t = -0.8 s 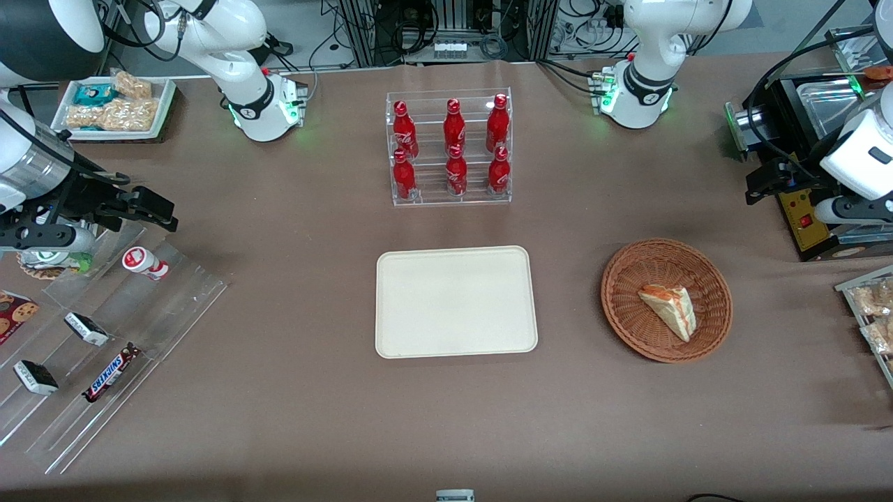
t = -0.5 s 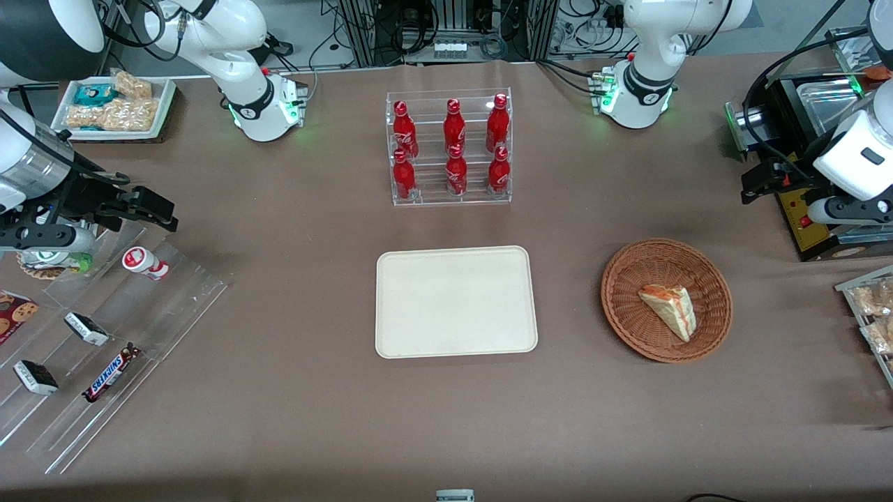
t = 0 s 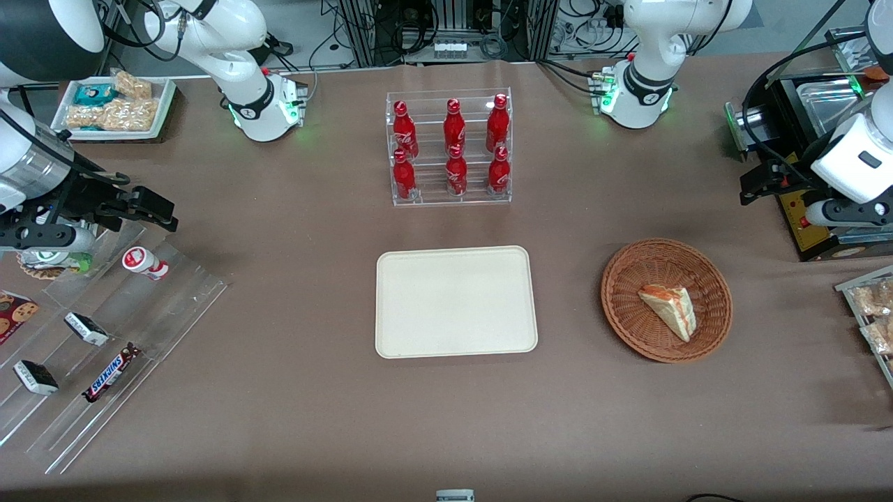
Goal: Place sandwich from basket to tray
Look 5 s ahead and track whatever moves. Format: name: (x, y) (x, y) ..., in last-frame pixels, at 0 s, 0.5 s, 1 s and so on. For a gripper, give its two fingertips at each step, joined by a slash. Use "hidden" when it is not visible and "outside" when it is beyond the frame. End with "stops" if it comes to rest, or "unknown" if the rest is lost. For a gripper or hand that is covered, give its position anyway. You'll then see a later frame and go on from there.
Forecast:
triangular sandwich: (670, 308) (670, 308) (670, 308) (670, 308) (670, 308) (670, 311) (663, 312) (589, 317) (493, 314) (454, 311) (452, 311)
gripper: (744, 200)/(802, 201) (720, 229)/(772, 230) (687, 266)/(731, 263) (684, 297)/(714, 273) (671, 313)/(693, 283) (664, 311)/(681, 289) (675, 308)/(679, 303) (590, 303)/(596, 300) (483, 299)/(489, 298) (451, 294)/(457, 293) (444, 296)/(463, 293)

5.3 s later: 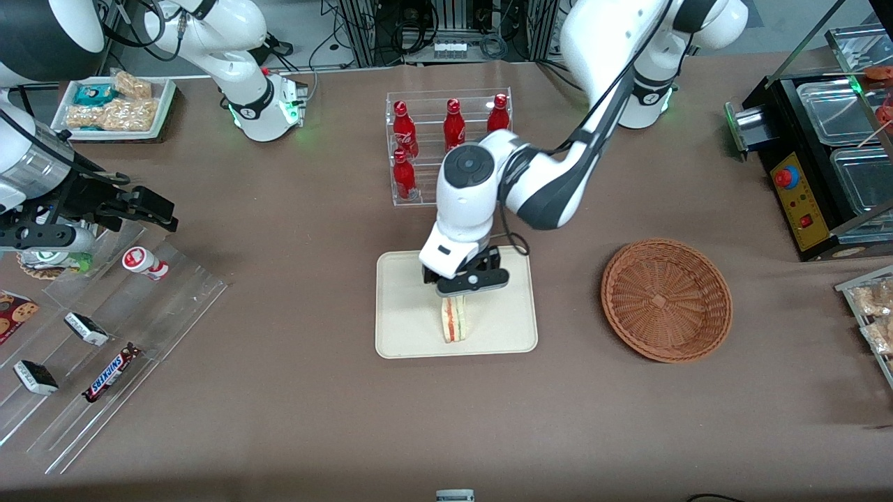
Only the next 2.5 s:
gripper: (442, 287)/(481, 280) (526, 284)/(570, 267) (637, 271)/(685, 258) (731, 218)/(785, 212) (755, 197)/(813, 196) (749, 198)/(807, 198)

